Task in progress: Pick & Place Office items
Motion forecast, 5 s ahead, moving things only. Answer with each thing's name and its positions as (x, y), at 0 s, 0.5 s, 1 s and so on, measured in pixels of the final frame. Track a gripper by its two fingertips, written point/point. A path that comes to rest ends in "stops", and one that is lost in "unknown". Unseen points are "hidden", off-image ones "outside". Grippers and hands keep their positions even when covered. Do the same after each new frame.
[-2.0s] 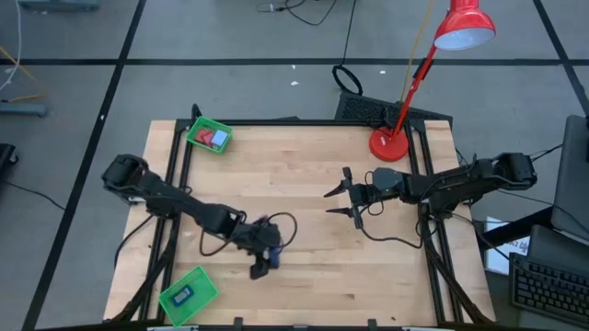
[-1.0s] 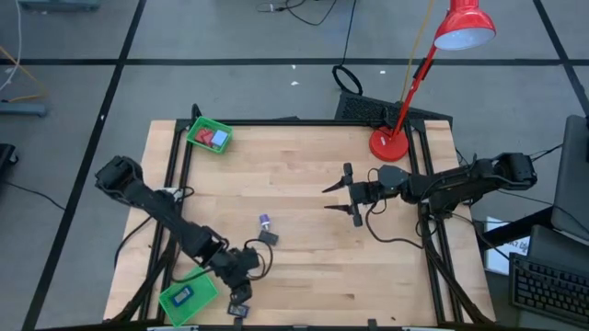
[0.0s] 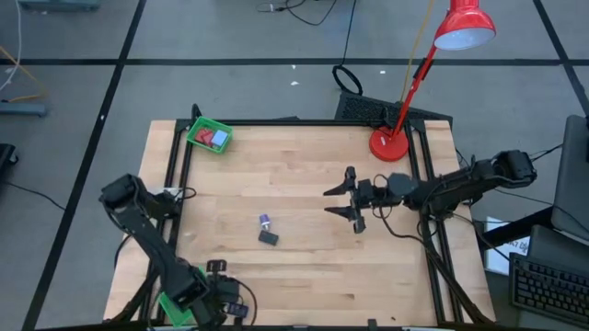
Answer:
dark eraser with blue label: (238, 310) (238, 310) hidden hidden (255, 302) hidden hidden hidden hidden hidden hidden
robot's left gripper: (226, 290)/(225, 303) (230, 291)/(223, 313) (240, 291)/(233, 313) (244, 272)/(239, 294) (254, 294)/(247, 317) (262, 284)/(254, 305) (256, 267)/(250, 288) (250, 261)/(252, 283) (234, 252)/(246, 269) (235, 257)/(245, 273) (236, 258)/(242, 269)

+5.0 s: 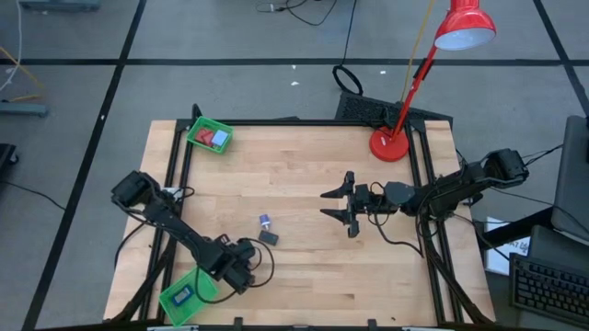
robot's left gripper: (236, 258)/(242, 269) (230, 257)/(234, 266) (209, 269)/(213, 277) (182, 284)/(187, 292) (189, 293)/(193, 300) (195, 289)/(201, 297) (193, 288)/(200, 301) (227, 258)/(231, 274) (251, 247)/(255, 263) (261, 210)/(269, 223) (259, 212)/(268, 226)

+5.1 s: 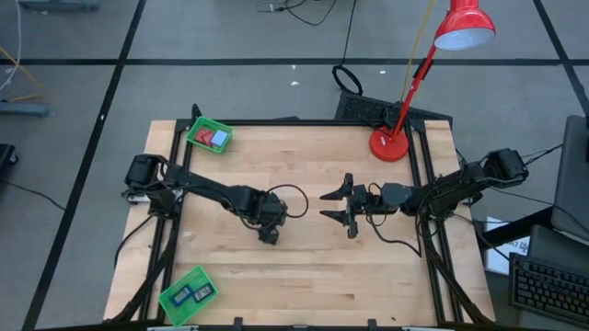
robot's left gripper: (259, 212)/(267, 225) (258, 210)/(265, 225) (259, 208)/(265, 224) (259, 212)/(264, 226) (262, 210)/(266, 221) (274, 211)/(274, 221) (284, 216)/(285, 225) (281, 210)/(288, 224) (284, 210)/(291, 223) (287, 212)/(290, 219) (282, 205)/(285, 212)

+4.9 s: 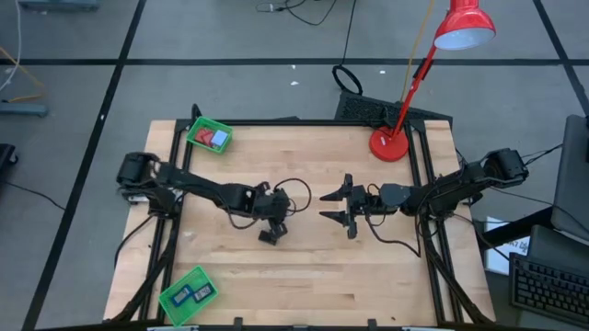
small purple eraser: hidden (249, 196) (208, 140) hidden hidden hidden (217, 139) stops
robot's left gripper: (284, 208)/(287, 215) (254, 191)/(258, 198) (226, 157)/(232, 160) (205, 137)/(212, 137) (212, 135)/(219, 135) (214, 130)/(221, 130) (205, 132)/(213, 131) (206, 133)/(220, 134) (206, 120)/(220, 123) (219, 152)/(225, 164) (236, 181)/(238, 199)
robot's right gripper: (319, 212)/(319, 200) (319, 212)/(319, 200) (319, 212)/(319, 199) (319, 210)/(319, 198) (319, 208)/(319, 196) (319, 208)/(319, 196) (320, 213)/(319, 201) (320, 213)/(319, 201) (320, 213)/(319, 201) (314, 226)/(312, 213) (281, 241)/(283, 229)

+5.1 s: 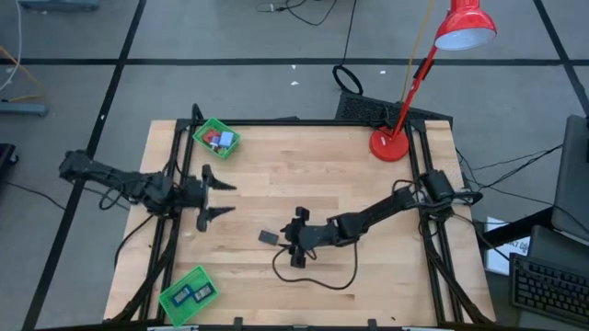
plain dark grey eraser: (268, 238) (268, 238) (268, 237) (269, 229) (275, 216) (275, 218) (270, 218) (257, 221) (246, 225) (241, 234) (231, 254)
robot's left gripper: (238, 188)/(237, 207) (235, 198)/(235, 219) (242, 207)/(241, 228) (248, 207)/(250, 226) (264, 209)/(267, 223) (275, 207)/(277, 221) (276, 217)/(276, 220) (253, 221)/(252, 225) (243, 224)/(243, 227) (243, 225)/(243, 228) (223, 255)/(222, 258)
robot's right gripper: (278, 242)/(280, 230) (273, 248)/(276, 229) (273, 243)/(275, 230) (277, 234)/(277, 225) (282, 220)/(284, 212) (282, 222)/(284, 214) (281, 224)/(285, 212) (290, 234)/(294, 216) (344, 208)/(347, 194) (357, 196)/(356, 184) (361, 190)/(361, 177)

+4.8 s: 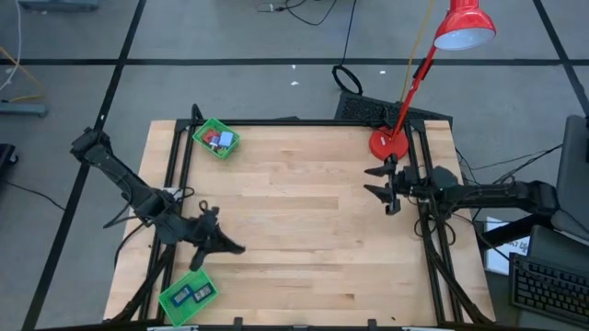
plain dark grey eraser: (237, 248) (223, 263) (209, 277) (197, 289) stops
robot's left gripper: (236, 245)/(235, 249) (201, 274)/(201, 276) (191, 283)/(192, 288) (202, 275)/(202, 285) (192, 245)/(181, 264) (207, 188)/(204, 206) (215, 187)/(212, 206) (226, 184)/(223, 202) (231, 182)/(229, 198) stops

